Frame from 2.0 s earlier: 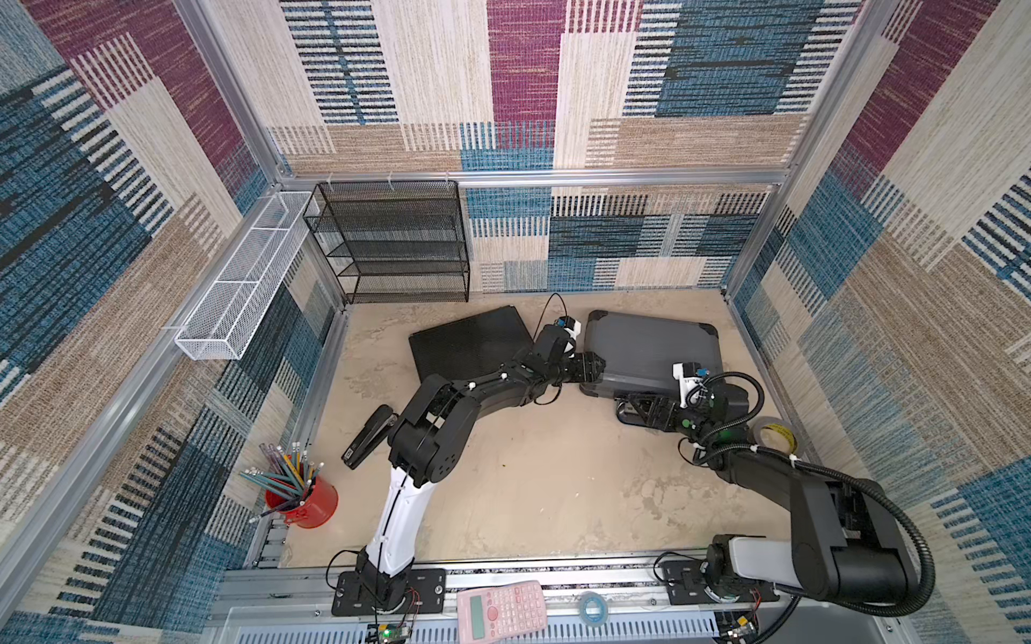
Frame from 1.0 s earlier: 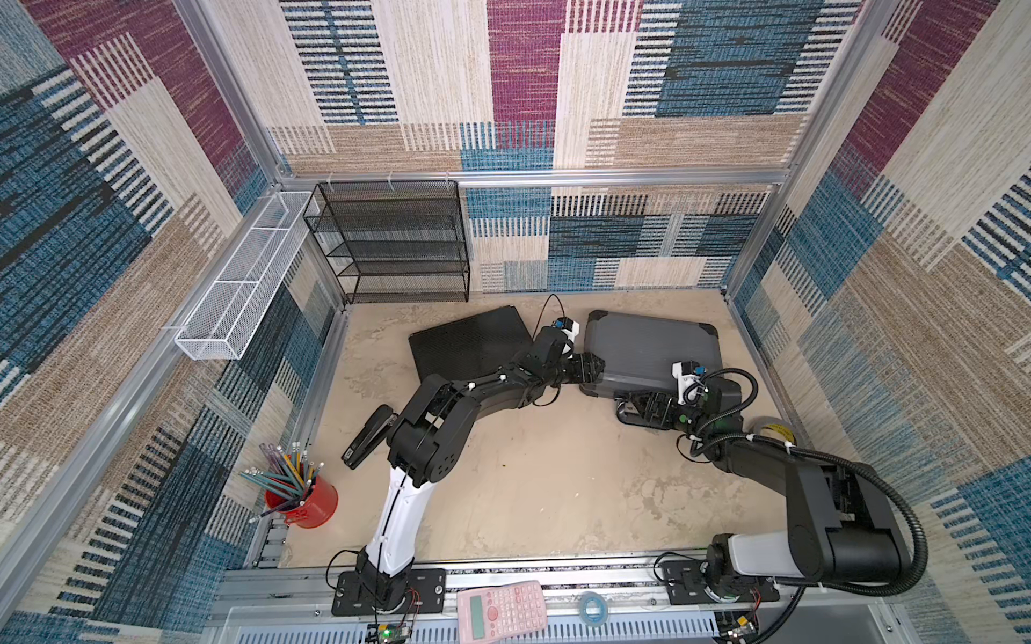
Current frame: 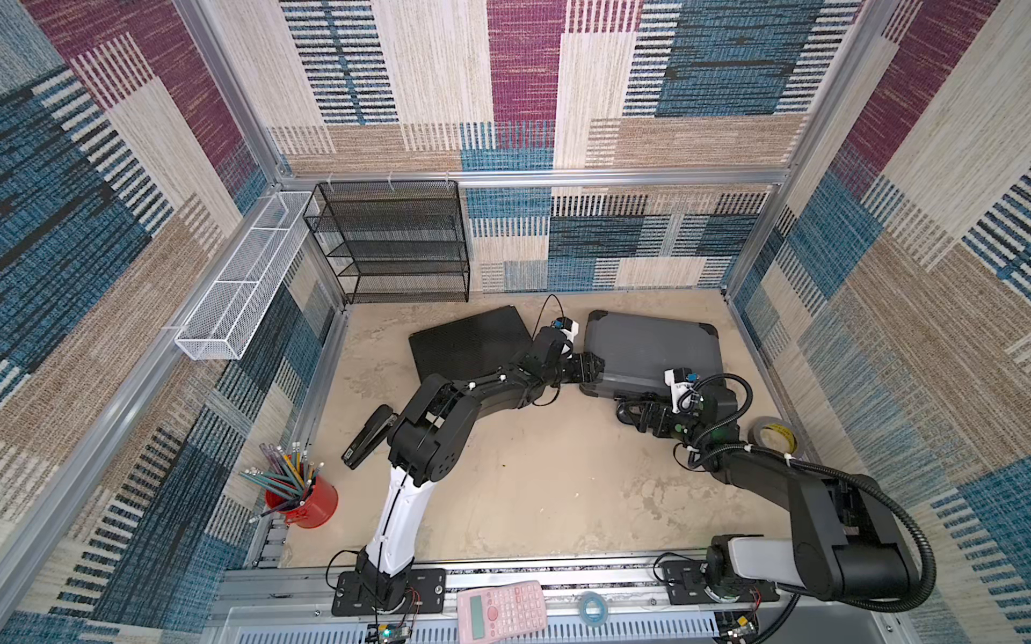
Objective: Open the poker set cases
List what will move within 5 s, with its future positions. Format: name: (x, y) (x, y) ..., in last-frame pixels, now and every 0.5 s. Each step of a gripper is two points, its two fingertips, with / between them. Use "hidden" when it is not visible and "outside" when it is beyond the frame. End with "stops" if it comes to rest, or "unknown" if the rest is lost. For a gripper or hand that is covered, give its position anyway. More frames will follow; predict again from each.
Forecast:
robot's left gripper: (582, 367)/(603, 366) (582, 368)/(603, 367) (581, 368)/(602, 367) (581, 370)/(601, 367) (580, 372)/(601, 369) (577, 378)/(602, 375) (570, 373)/(600, 371) (567, 374)/(600, 380) (569, 377)/(603, 388) stops
robot's right gripper: (624, 406)/(650, 409) (629, 398)/(657, 403) (646, 388)/(680, 395) (680, 377)/(716, 390) (704, 380)/(736, 399) (705, 379)/(733, 399) (708, 378)/(733, 396) (705, 376)/(725, 394) (705, 373)/(721, 392) (706, 366)/(718, 385) (708, 370)/(725, 390)

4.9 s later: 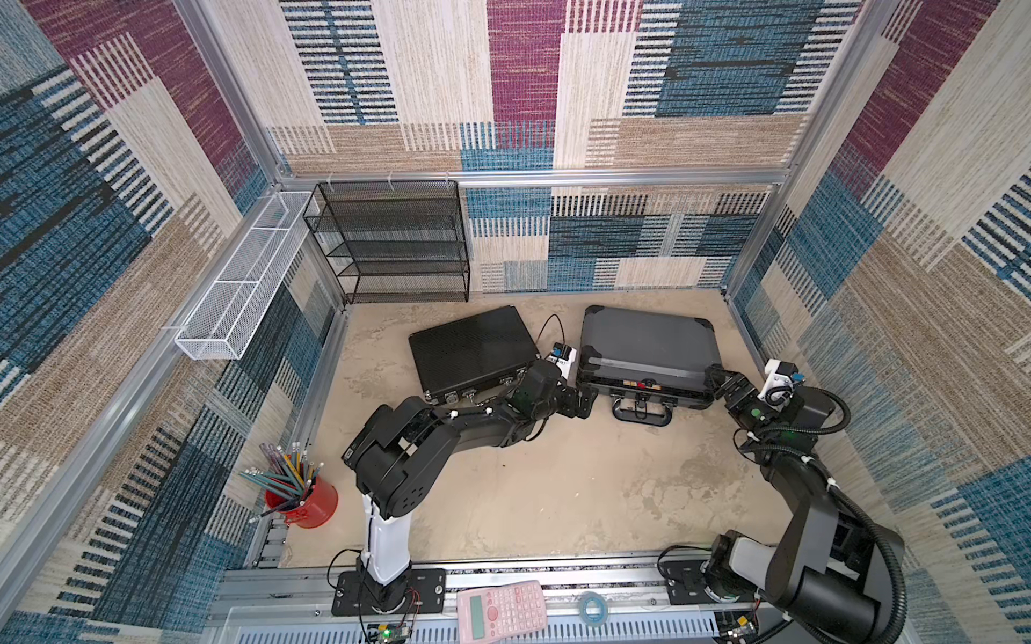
grey poker case: (649, 359) (648, 359) (649, 359) (649, 357) (649, 356) (650, 358) (656, 368) (664, 370) (670, 369) stops
robot's left gripper: (563, 380)/(598, 391) (559, 383)/(593, 391) (565, 382)/(597, 390) (570, 376)/(598, 382) (574, 373)/(591, 375) (580, 368)/(584, 369) (589, 374)/(592, 374) (585, 393)/(588, 393) (579, 402)/(582, 402) (586, 404)/(589, 403) (591, 411)/(599, 409)
robot's right gripper: (708, 369)/(724, 389) (706, 377)/(722, 398) (704, 371)/(715, 391) (709, 359)/(717, 379) (716, 345)/(723, 364) (716, 343)/(723, 362) (719, 339)/(727, 358) (719, 339)/(729, 358) (716, 325)/(728, 343) (712, 322)/(728, 340) (710, 332)/(729, 351)

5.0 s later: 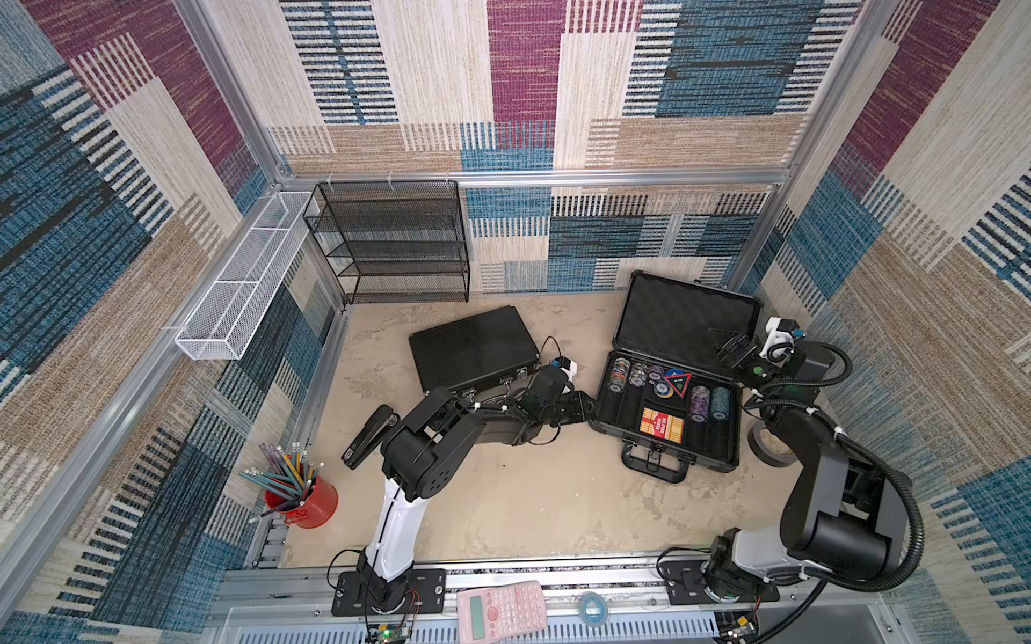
robot's left gripper: (591, 410)/(598, 408) (587, 421)/(602, 418) (571, 420)/(599, 419) (545, 409)/(581, 412) (511, 400)/(551, 403) (462, 401)/(503, 396) (423, 408)/(462, 392) (414, 397)/(448, 378) (422, 381)/(449, 365) (425, 375)/(444, 363) (435, 370)/(452, 360)
robot's right gripper: (711, 332)/(729, 350) (709, 336)/(728, 355) (690, 345)/(710, 361) (643, 353)/(663, 361) (593, 353)/(612, 357) (557, 350)/(576, 353) (537, 342)/(556, 346) (531, 338)/(551, 344) (524, 345)/(540, 349) (527, 345)/(537, 347) (537, 355)/(548, 357)

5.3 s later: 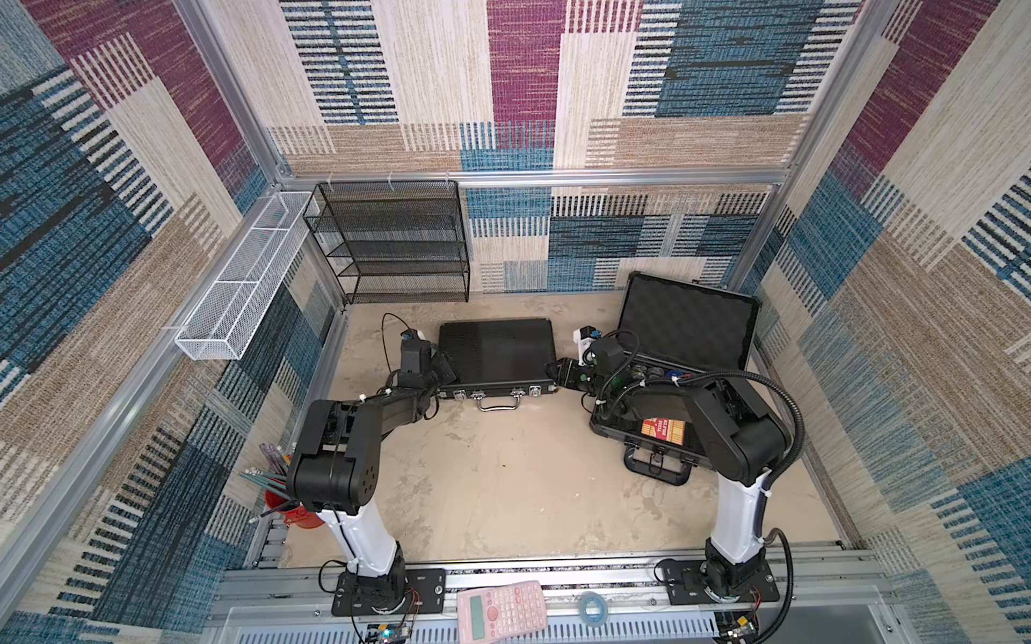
robot's left gripper: (440, 370)/(457, 361) (448, 374)/(466, 365) (442, 390)/(470, 377) (442, 410)/(478, 399) (454, 422)/(489, 410) (460, 421)/(491, 409) (463, 416)/(492, 404) (467, 412)/(492, 402) (471, 417)/(492, 406) (471, 415)/(490, 404) (456, 418)/(480, 404)
robot's right gripper: (545, 368)/(556, 370) (554, 381)/(565, 384) (553, 384)/(571, 389) (558, 375)/(581, 379) (548, 376)/(563, 377) stops

